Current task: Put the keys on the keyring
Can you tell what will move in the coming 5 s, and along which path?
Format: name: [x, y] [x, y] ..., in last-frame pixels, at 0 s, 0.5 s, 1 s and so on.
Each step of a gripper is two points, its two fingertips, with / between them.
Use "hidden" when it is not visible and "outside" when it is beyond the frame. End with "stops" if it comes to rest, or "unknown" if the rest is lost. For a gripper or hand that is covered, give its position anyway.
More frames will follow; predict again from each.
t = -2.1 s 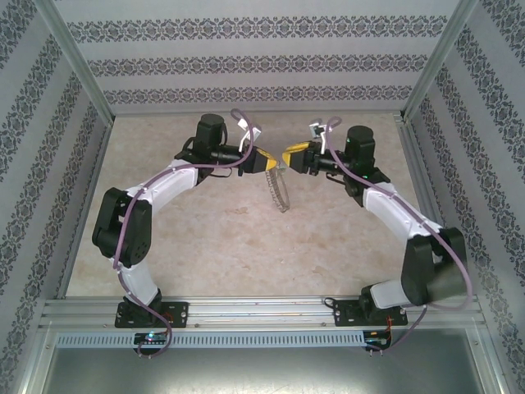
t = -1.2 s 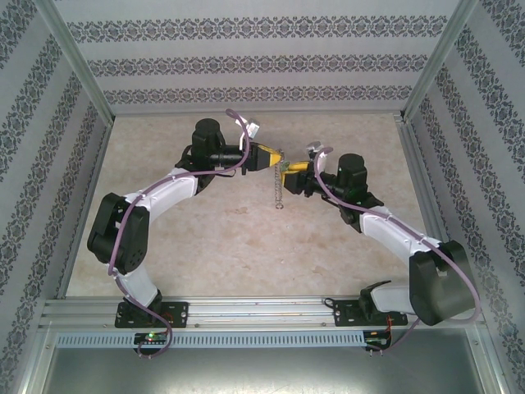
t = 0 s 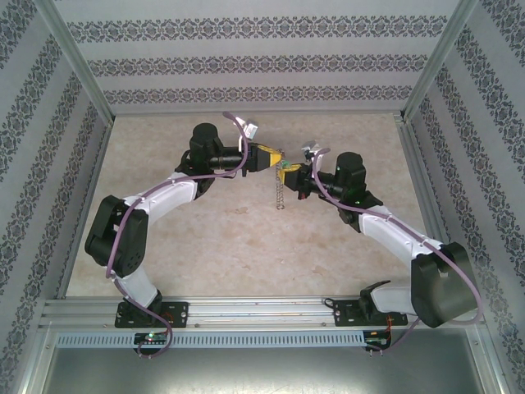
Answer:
metal plate with keyrings: [280, 180] [277, 179] [275, 178] [283, 181] [283, 183] [280, 183] [282, 184] [283, 185] [275, 192] [270, 193] [270, 193]
green-headed key: [285, 166] [283, 167] [282, 168] [286, 169] [288, 170] hidden hidden hidden [266, 181] [260, 188] [260, 188]
robot's left gripper: [280, 157]/[280, 157] [280, 159]/[280, 159] [280, 159]/[280, 159] [281, 156]/[281, 156] [282, 158]/[282, 158] [283, 160]/[283, 160] [283, 159]/[284, 159] [284, 159]/[284, 160] [278, 150]/[281, 156] [263, 156]/[268, 161] [238, 163]/[246, 167]
robot's right gripper: [278, 173]/[279, 172] [272, 177]/[273, 176] [273, 176]/[274, 175] [277, 175]/[283, 170] [300, 171]/[307, 166] [292, 159]/[296, 157] [286, 161]/[288, 159] [286, 161]/[286, 160] [286, 156]/[286, 156] [281, 163]/[284, 162] [264, 174]/[274, 173]

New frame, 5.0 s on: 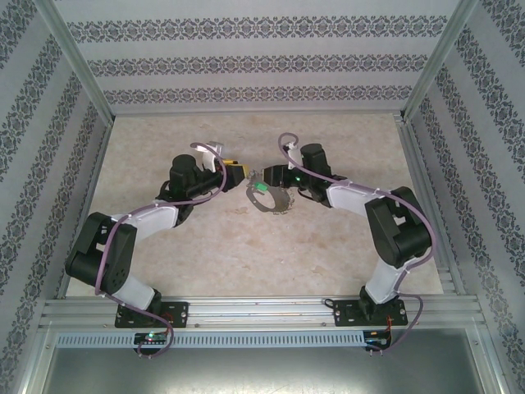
green-headed key: [260, 188] [260, 188] [260, 188] [260, 188] [260, 188] [260, 188] [259, 184] [267, 179] [271, 176] [274, 175] [276, 177]
robot's left gripper: [237, 163]/[246, 167] [233, 171]/[242, 172] [244, 186]/[253, 192] [242, 186]/[250, 191] [246, 184]/[253, 188] [247, 183]/[252, 187] [250, 182]/[250, 182] [260, 172]/[260, 172] [268, 172]/[268, 172] [271, 171]/[272, 171] [275, 173]/[275, 173]
robot's right gripper: [263, 174]/[274, 173] [270, 179]/[283, 179] [284, 184]/[300, 185] [284, 181]/[300, 183] [284, 180]/[300, 182] [283, 179]/[300, 181] [284, 180]/[300, 181] [286, 182]/[302, 183] [292, 179]/[306, 177] [289, 172]/[296, 169] [277, 171]/[283, 168]

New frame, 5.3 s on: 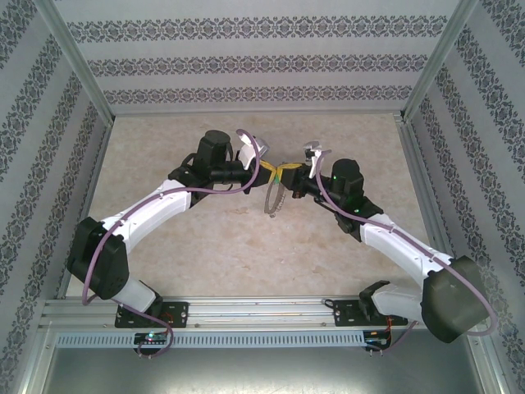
metal plate with keyrings: [276, 190] [280, 191] [283, 193] [287, 195] [290, 196] [290, 197] [293, 198] [290, 202] [291, 200] [293, 197] [295, 194]
green-headed key: [277, 178] hidden hidden hidden hidden hidden [292, 193] [291, 194] hidden hidden hidden
robot's left gripper: [276, 172]/[276, 172] [274, 169]/[277, 173] [266, 160]/[273, 169] [271, 187]/[276, 196] [284, 199]/[288, 209] [283, 200]/[289, 208] [276, 183]/[284, 190] [279, 177]/[286, 185] [275, 183]/[282, 191] stops
robot's right gripper: [277, 169]/[279, 168] [283, 167]/[283, 167] [293, 168]/[293, 168] [295, 167]/[296, 167] [292, 171]/[293, 171] [290, 172]/[291, 172] [291, 176]/[291, 176] [290, 178]/[290, 178] [298, 173]/[298, 173] stops

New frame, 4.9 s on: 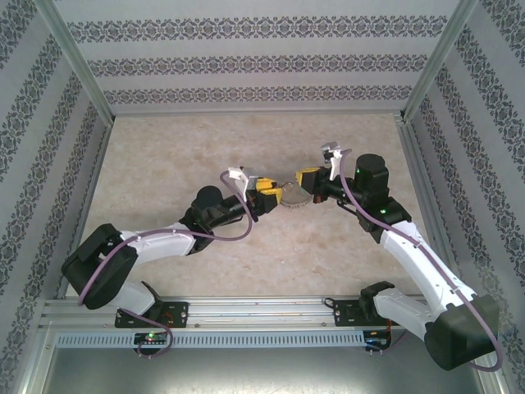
metal plate with keyrings: [294, 194] [296, 196] [297, 199] [295, 197] [293, 201] [293, 203] [290, 203] [283, 201] [281, 201] [275, 199] [280, 197]
robot's left gripper: [276, 184]/[282, 191] [286, 189]/[292, 197] [291, 190]/[296, 197] [290, 188]/[296, 195] [289, 180]/[296, 186] [290, 180]/[290, 180] [288, 183]/[288, 184] [279, 178]/[279, 178] [281, 185]/[282, 185] stops
robot's right gripper: [297, 174]/[297, 174] [298, 171]/[299, 171] [297, 172]/[298, 172] [292, 175]/[293, 175] [289, 177]/[290, 176] [290, 176]/[290, 175] [290, 176]/[293, 175] [303, 172]/[314, 169] [288, 194]/[298, 184] [290, 189]/[292, 187] [296, 191]/[306, 182]

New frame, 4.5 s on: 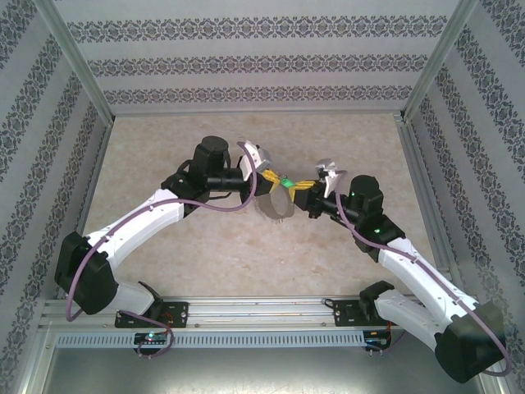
metal plate with keyrings: [275, 199] [280, 197] [289, 209] [279, 206] [272, 204] [276, 203] [280, 202] [281, 199] [282, 200] [283, 199] [291, 194]
robot's left gripper: [279, 181]/[279, 182] [280, 184]/[280, 184] [282, 187]/[282, 187] [282, 186]/[282, 186] [281, 178]/[282, 185] [274, 165]/[277, 175] [277, 168]/[280, 177] [281, 169]/[283, 178] [283, 170]/[284, 178] [286, 173]/[286, 177] [287, 174]/[288, 178]
robot's right gripper: [290, 189]/[293, 186] [296, 191]/[306, 182] [289, 190]/[294, 181] [287, 185]/[287, 185] [289, 182]/[289, 182] [292, 180]/[292, 179] stops

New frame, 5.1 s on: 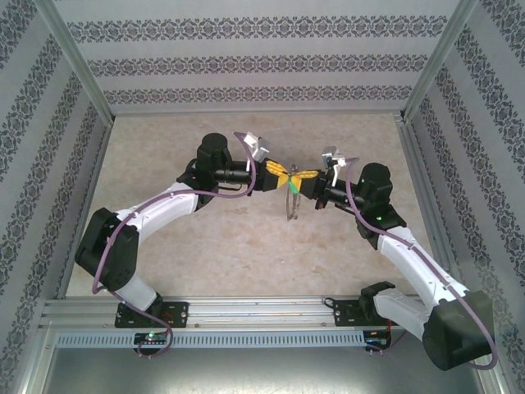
metal plate with keyrings: [293, 193] [283, 198] [285, 197] [288, 196] [287, 200] [286, 202] [285, 203] [284, 209] [284, 210] [287, 207] [281, 209]
green-headed key: [293, 187] [294, 186] [292, 185] [290, 184] [290, 188] [289, 191] [289, 193] [289, 197] [289, 197] [290, 189] [287, 193]
robot's left gripper: [288, 175]/[288, 178] [288, 177]/[288, 177] [288, 176]/[288, 177] [287, 176]/[287, 177] [287, 178]/[287, 179] [286, 179]/[286, 179] [286, 184]/[286, 184] [285, 187]/[285, 187] stops
robot's right gripper: [293, 178]/[293, 178] [294, 177]/[295, 177] [300, 178]/[306, 172] [305, 177]/[316, 169] [293, 182]/[296, 179] [300, 179]/[304, 175] [290, 181]/[295, 176] [298, 170]/[304, 166] [295, 190]/[298, 185] [288, 180]/[290, 177] [290, 188]/[293, 183]

